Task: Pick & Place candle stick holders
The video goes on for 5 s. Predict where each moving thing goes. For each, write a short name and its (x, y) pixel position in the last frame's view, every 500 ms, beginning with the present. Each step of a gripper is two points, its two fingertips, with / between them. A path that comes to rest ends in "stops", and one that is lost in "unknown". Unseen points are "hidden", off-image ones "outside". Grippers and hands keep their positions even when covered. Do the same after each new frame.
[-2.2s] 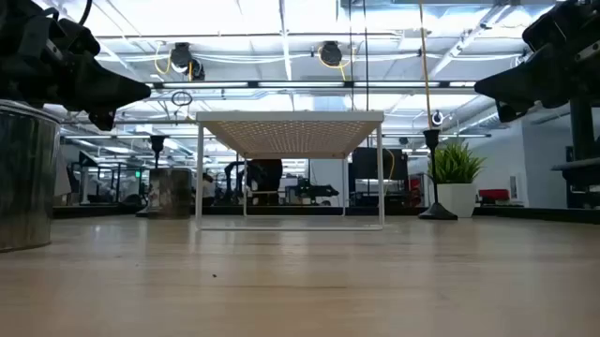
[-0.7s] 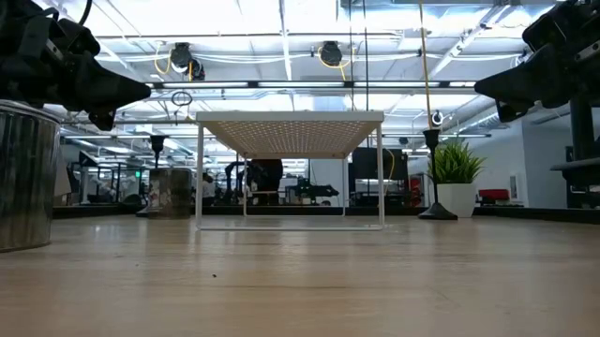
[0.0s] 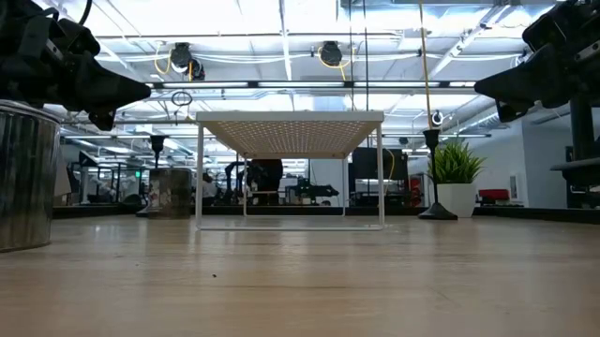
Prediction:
robot's left gripper: (150, 91)/(149, 89) (150, 91)/(149, 89) (154, 78)/(153, 76) (146, 29)/(145, 26) (144, 60)/(146, 60) (167, 52)/(169, 51) (168, 87)/(170, 86) (165, 103)/(167, 103) (165, 106)/(167, 107) (160, 109)/(162, 109) (115, 135)/(123, 137)
robot's right gripper: (477, 94)/(477, 94) (474, 76)/(474, 76) (474, 73)/(474, 73) (472, 74)/(472, 74) stops

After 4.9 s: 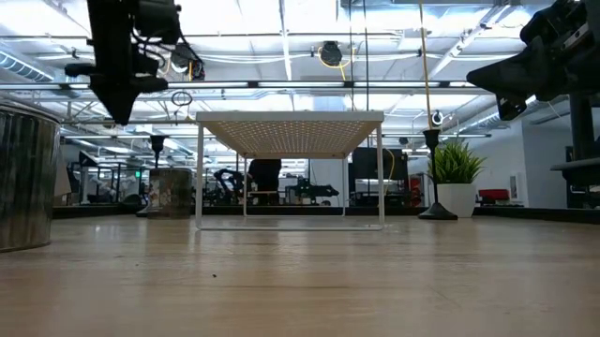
robot's left gripper: (120, 126)/(125, 127) (114, 163)/(132, 168) (135, 161)/(157, 164) (137, 168)/(158, 170) (144, 183)/(165, 186) (146, 184)/(154, 185) (152, 184)/(152, 184) (144, 185)/(150, 186) (136, 184)/(156, 187) (146, 180)/(167, 182) (148, 179)/(168, 181)

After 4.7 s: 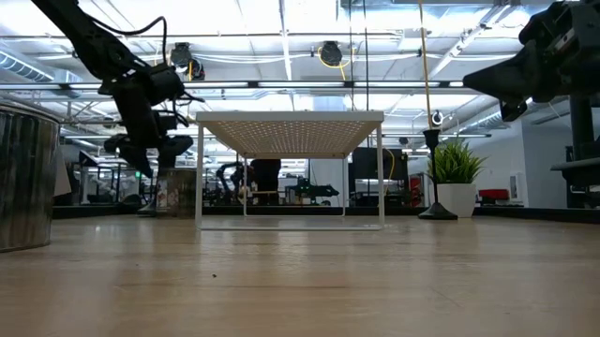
black candlestick holder: (157, 177) (156, 177) (149, 174) (155, 154) (170, 81) (203, 35) (259, 22) (292, 13) (303, 13) (310, 15) (317, 16)
robot's left gripper: (153, 176)/(174, 178) (153, 181)/(170, 182) (157, 184)/(158, 184) (164, 161)/(164, 161) (179, 85)/(180, 85) (211, 30)/(211, 29) (269, 15)/(269, 14) outside outside (326, 8)/(327, 7) (329, 3)/(329, 2)
robot's right gripper: (465, 81)/(465, 81) (465, 79)/(465, 79) (465, 79)/(465, 79) (464, 62)/(464, 62) (464, 36)/(464, 36) (450, 7)/(450, 7) outside outside outside outside outside

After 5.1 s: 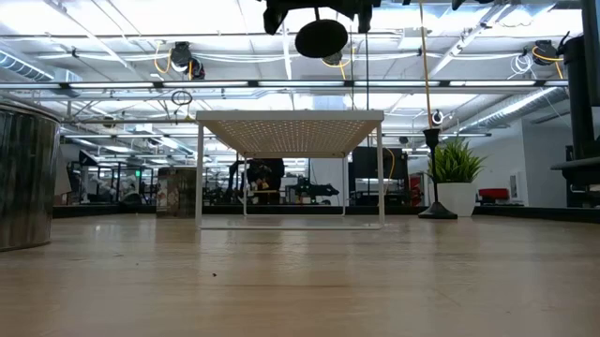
black candlestick holder: (318, 17) (324, 20) (323, 26) (324, 34) (328, 44) (324, 51) (317, 66) (320, 79) (328, 86) (329, 92) (326, 97)
robot's left gripper: outside (338, 2)/(338, 1) (337, 5)/(337, 4) (326, 32)/(331, 17) (277, 65)/(284, 53) (255, 79)/(261, 72) (224, 71)/(229, 63) (198, 77)/(203, 70) stops
robot's right gripper: outside outside outside (312, 1)/(312, 2) (316, 24)/(317, 24) (322, 29)/(323, 30) (309, 57)/(309, 58) (318, 73)/(319, 73) (324, 82)/(324, 83) (322, 84)/(323, 85) (320, 88)/(321, 88)

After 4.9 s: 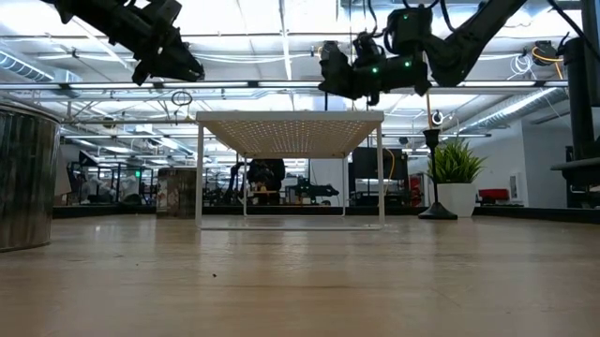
robot's right gripper: (321, 85)/(321, 85) (320, 90)/(321, 91) (318, 90)/(320, 92) (315, 87)/(323, 92) (315, 86)/(323, 92) (314, 83)/(320, 88) (315, 77)/(321, 83) (315, 72)/(321, 78) (315, 72)/(321, 79) (312, 73)/(324, 84) (326, 80)/(338, 88)

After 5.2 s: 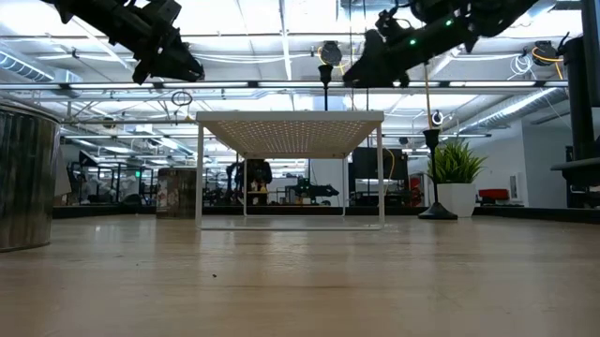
black candlestick holder: (435, 176) (435, 176) (435, 176) (435, 176) (435, 176) (435, 176) (435, 176) (435, 176) (435, 176) (438, 175) (434, 164)
robot's right gripper: (344, 76)/(355, 84) (397, 90)/(409, 100) (435, 133)/(452, 141) (431, 162)/(452, 170) (434, 167)/(457, 172) (423, 168)/(446, 172) (422, 171)/(446, 173) (421, 180)/(445, 182) (428, 181)/(437, 181) (432, 181)/(432, 181) (420, 160)/(420, 160)

